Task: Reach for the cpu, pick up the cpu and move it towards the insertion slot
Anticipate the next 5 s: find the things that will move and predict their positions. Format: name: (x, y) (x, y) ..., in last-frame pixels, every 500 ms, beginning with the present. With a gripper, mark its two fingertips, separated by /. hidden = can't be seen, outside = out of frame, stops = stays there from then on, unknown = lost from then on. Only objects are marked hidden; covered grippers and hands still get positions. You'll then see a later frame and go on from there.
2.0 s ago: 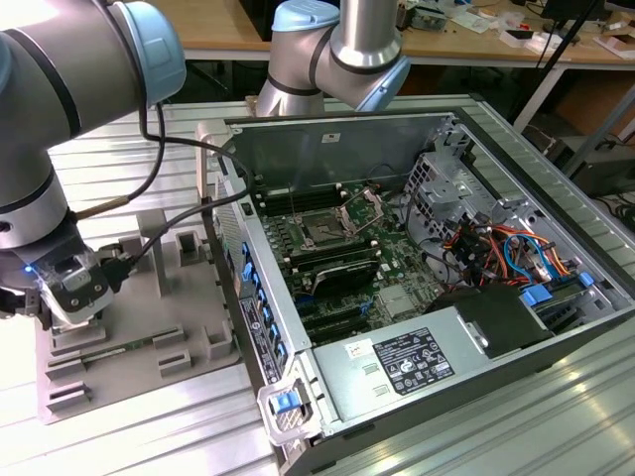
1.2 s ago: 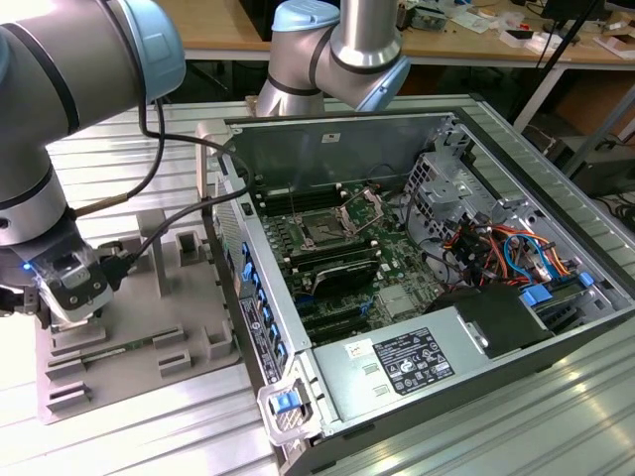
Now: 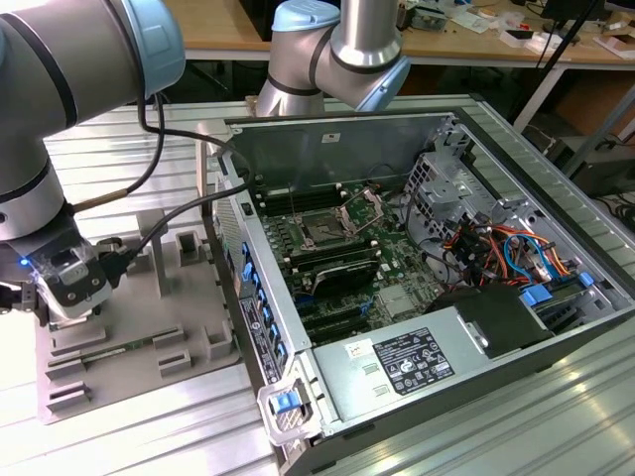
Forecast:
square silver CPU chip: (70, 310) (70, 309) (69, 308) (68, 306) (67, 305) (66, 303) (66, 303) (66, 302) stops
gripper: (93, 304)/(48, 315) (92, 302)/(47, 314) (91, 301)/(47, 312) (91, 299)/(45, 311) (90, 298)/(45, 309) (90, 297)/(44, 308) (89, 296)/(44, 307) (89, 295)/(43, 306) (88, 294)/(42, 305) stops

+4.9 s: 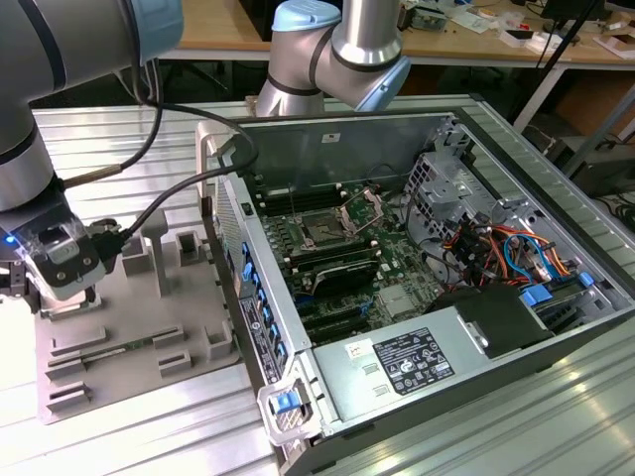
square silver CPU chip: (65, 298) (63, 297) (61, 295) (60, 294) (59, 292) (58, 291) (57, 289) (56, 288) (55, 286) stops
gripper: (87, 291)/(40, 302) (86, 289)/(39, 300) (85, 287)/(38, 298) (84, 285)/(37, 296) (84, 283)/(35, 295) (83, 282)/(35, 293) (82, 280)/(33, 291) (82, 279)/(33, 290) (81, 277)/(31, 288) stops

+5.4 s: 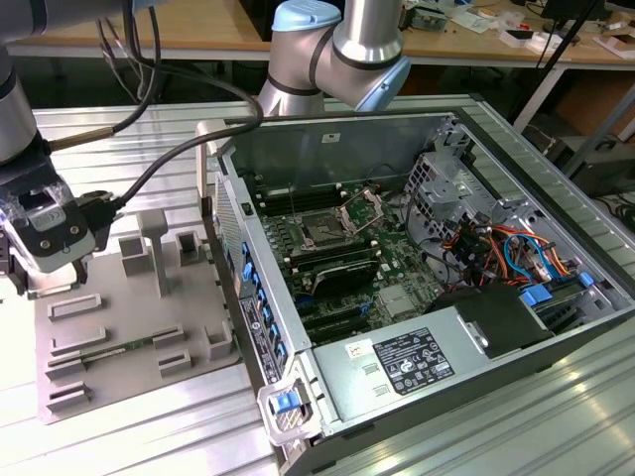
square silver CPU chip: (53, 281) (51, 278) (50, 276) (49, 275) (48, 273) (48, 271) (47, 269) (46, 267) stops
gripper: (78, 272)/(28, 283) (78, 270)/(27, 281) (77, 268)/(26, 279) (76, 266)/(25, 277) (75, 265)/(24, 275) (75, 263)/(23, 274) (74, 261)/(21, 272) stops

